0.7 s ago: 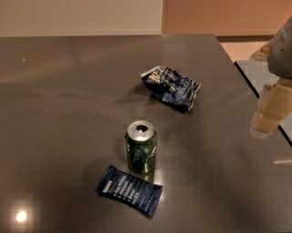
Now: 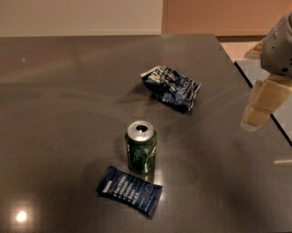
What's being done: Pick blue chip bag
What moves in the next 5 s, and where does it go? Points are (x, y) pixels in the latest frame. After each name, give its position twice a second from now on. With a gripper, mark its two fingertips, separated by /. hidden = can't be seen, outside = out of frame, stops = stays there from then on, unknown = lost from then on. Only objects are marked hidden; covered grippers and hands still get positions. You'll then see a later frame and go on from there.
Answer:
blue chip bag: (171, 88) (171, 88) (171, 88) (171, 88) (171, 88) (171, 88) (171, 88) (171, 87) (170, 86) (167, 87) (167, 81)
robot gripper: (248, 127)/(246, 56) (232, 118)/(236, 54) (215, 110)/(222, 53) (199, 109)/(207, 57) (188, 109)/(197, 63) (182, 109)/(192, 67) (178, 110)/(189, 70) (177, 106)/(186, 77) (177, 100)/(182, 82) (180, 91)/(182, 85) (180, 82)/(182, 78)

